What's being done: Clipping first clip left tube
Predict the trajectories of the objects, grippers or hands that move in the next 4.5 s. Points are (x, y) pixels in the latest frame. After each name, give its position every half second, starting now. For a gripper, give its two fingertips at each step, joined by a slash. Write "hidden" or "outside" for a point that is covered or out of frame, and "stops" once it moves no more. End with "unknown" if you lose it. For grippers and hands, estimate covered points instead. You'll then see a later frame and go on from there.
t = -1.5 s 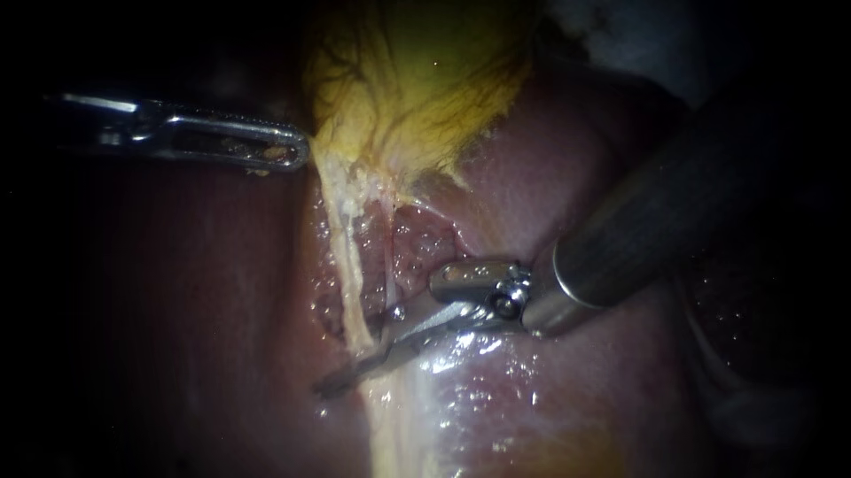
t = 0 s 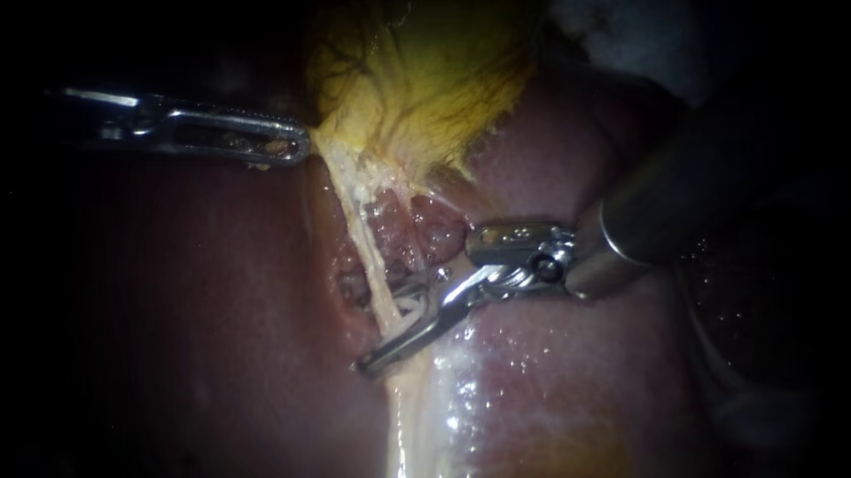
white surgical clip: (392, 319) (401, 309) (410, 300) (418, 292) (412, 296) (395, 321) (366, 324) (378, 360) (374, 362) (374, 351)
right gripper: (359, 368)/(352, 305) (373, 357)/(350, 295) (386, 348)/(351, 286) (394, 339)/(362, 285) (390, 342)/(360, 294) (378, 369)/(351, 320) (346, 364)/(320, 317) (363, 404)/(334, 355) (356, 404)/(330, 366) (339, 378)/(331, 360)

